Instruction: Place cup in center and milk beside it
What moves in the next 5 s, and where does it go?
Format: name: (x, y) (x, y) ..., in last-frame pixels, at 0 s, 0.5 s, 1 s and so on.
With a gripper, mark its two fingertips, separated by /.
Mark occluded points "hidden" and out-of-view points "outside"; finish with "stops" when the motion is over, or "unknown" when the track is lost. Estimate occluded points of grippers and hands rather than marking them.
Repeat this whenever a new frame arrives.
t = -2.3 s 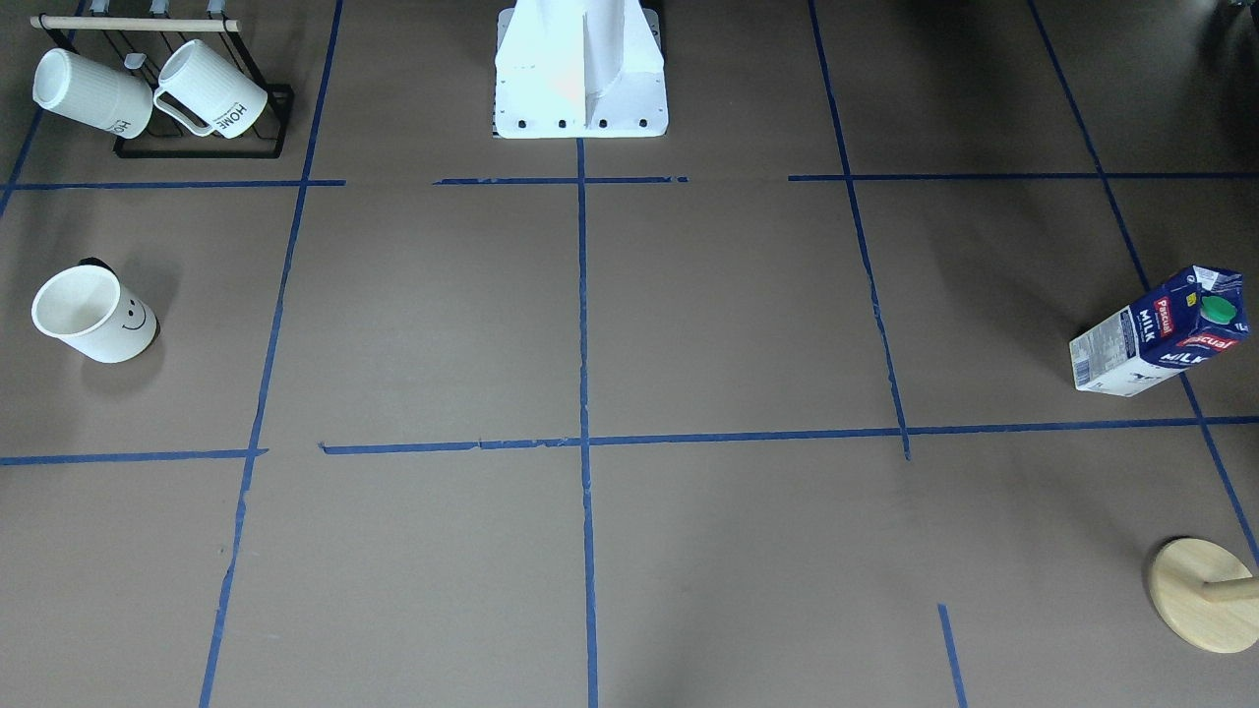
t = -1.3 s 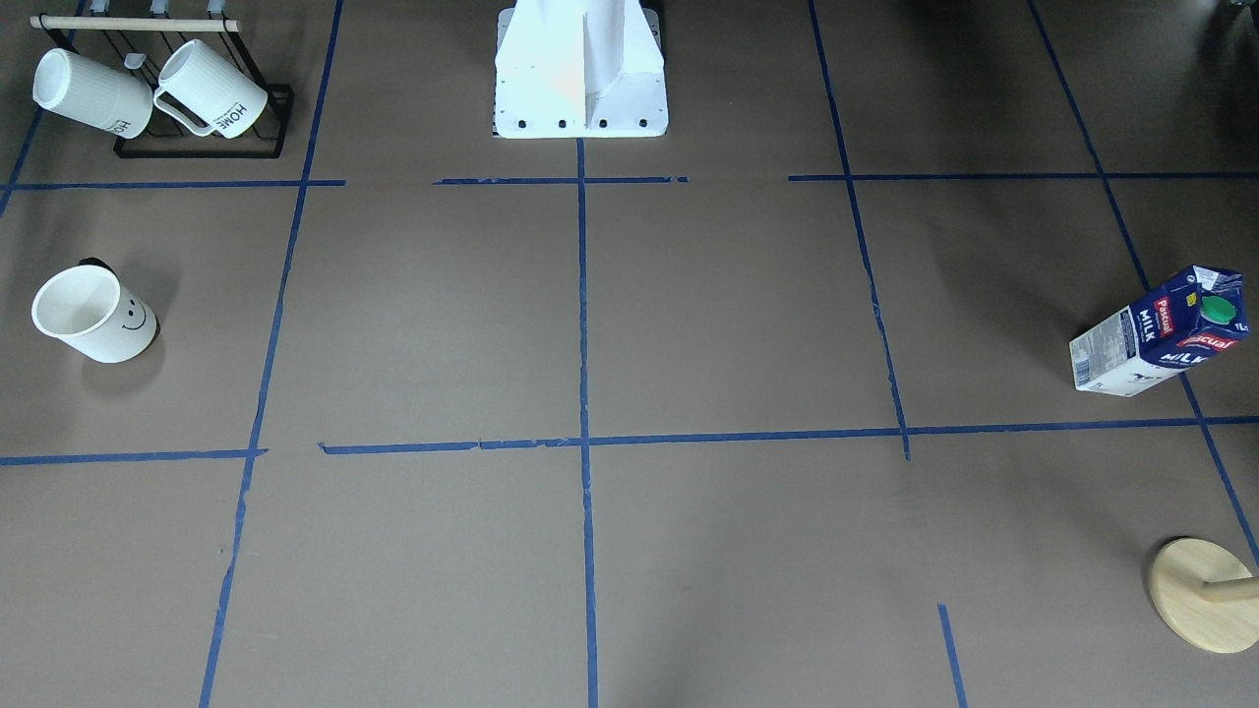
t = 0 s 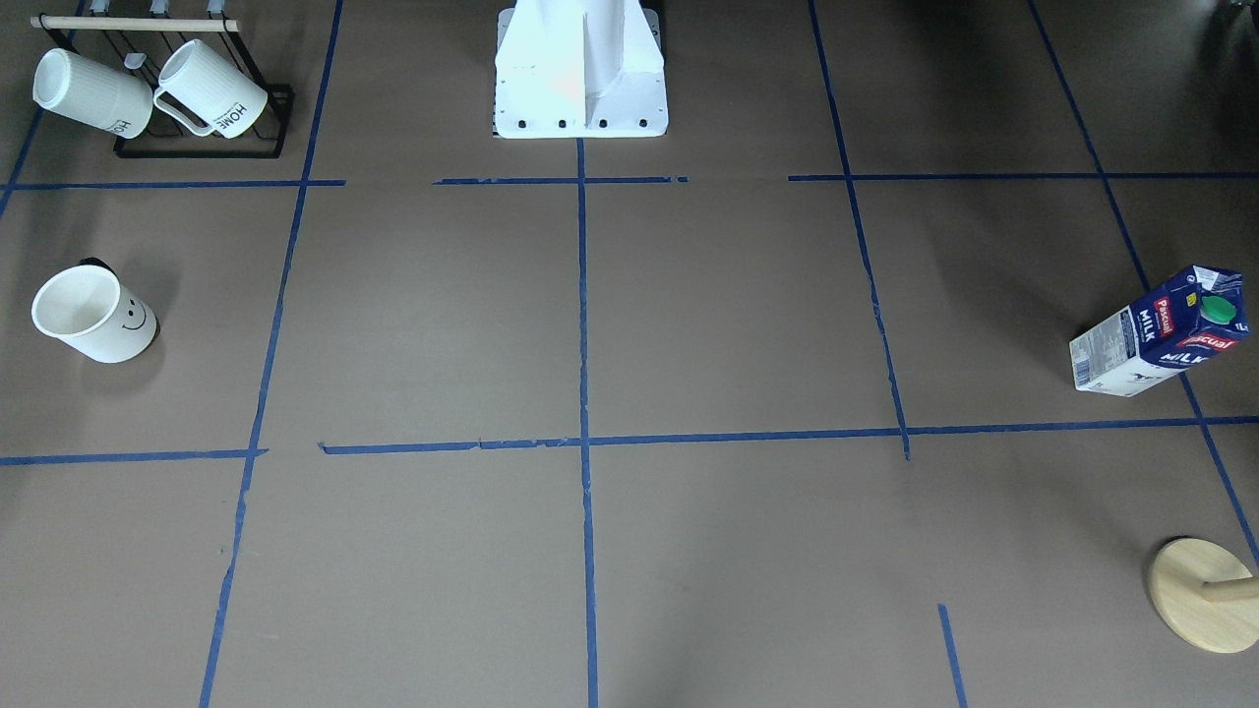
white cup with black handle: (94, 313) (94, 313) (94, 313) (188, 327) (316, 347) (444, 366) (510, 379) (539, 387) (567, 395) stops
robot's left gripper: outside outside outside outside outside outside outside outside outside outside outside/(1209, 311)
robot's right gripper: outside (18, 327)/outside (65, 315)/(0, 320) (81, 317)/(33, 320) (112, 319)/(107, 320) (365, 354)/(360, 355) (523, 389)/(518, 389) (535, 392)/(528, 391) (541, 384)/(489, 379) (357, 364)/(287, 358) (291, 368)/(221, 363)

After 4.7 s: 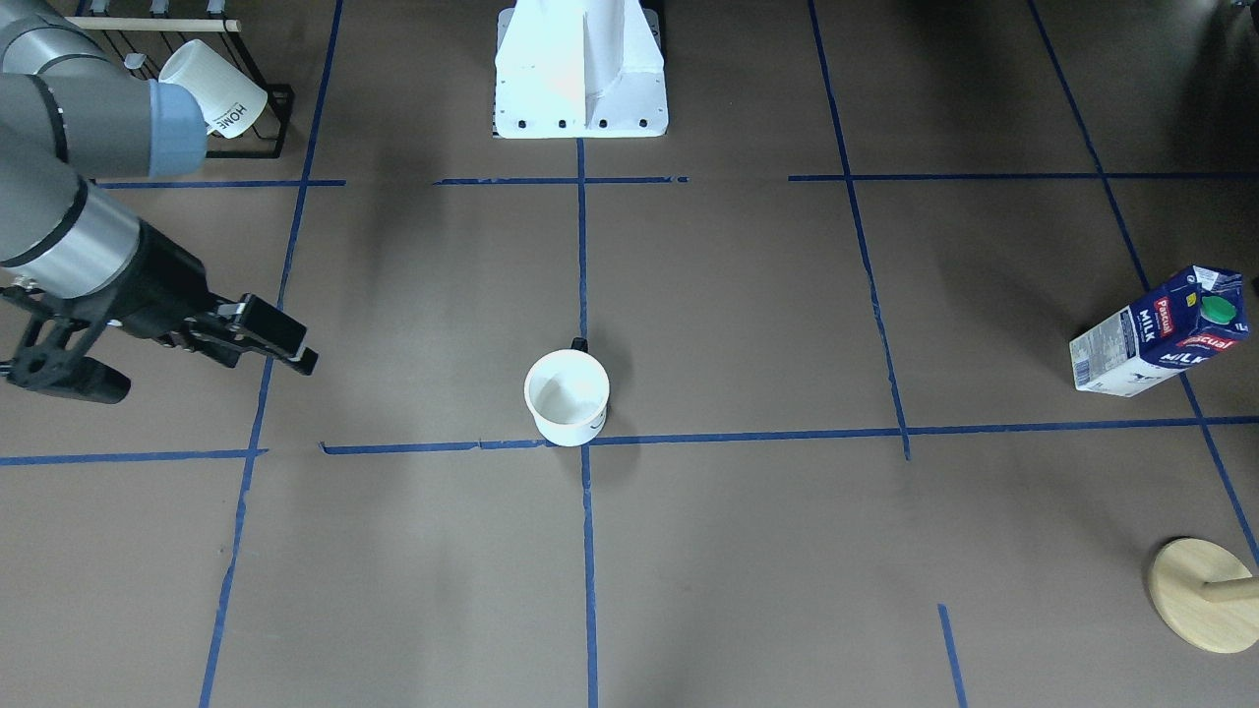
blue and white milk carton: (1159, 332) (1159, 332) (1159, 332) (1158, 332) (1157, 332) (1155, 332) (955, 338) (765, 348) (687, 374) (649, 387) (649, 387)
robot's left gripper: outside/(1256, 294) outside/(1204, 314) outside/(1204, 322) outside/(1185, 317) (1233, 310)/(1162, 309) (1198, 312)/(1163, 310) (1066, 314)/(1031, 315) (761, 316)/(725, 319) (674, 362)/(639, 365) (674, 364)/(619, 368) (758, 343)/(666, 345)
robot's right gripper: (313, 366)/(243, 360) (290, 368)/(221, 363) (296, 366)/(227, 361) (300, 364)/(231, 359) (304, 364)/(235, 359) (307, 364)/(237, 359) (306, 360)/(236, 356) (303, 360)/(233, 356) (303, 361)/(233, 357) (306, 359)/(236, 355) (266, 363)/(196, 358)

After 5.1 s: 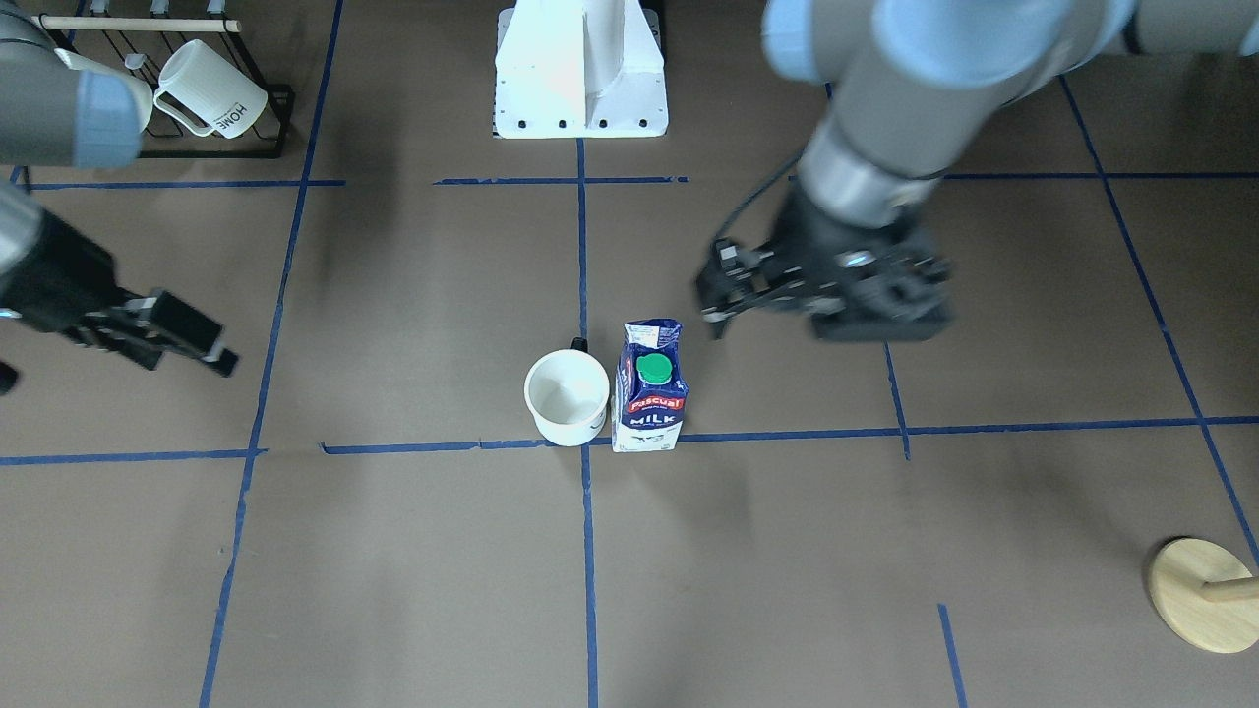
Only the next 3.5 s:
robot's left gripper: (807, 333)/(714, 334) (1089, 306)/(1001, 295) outside/(1252, 299) outside outside outside outside outside
robot's right gripper: (232, 368)/(162, 363) outside outside outside outside outside outside outside

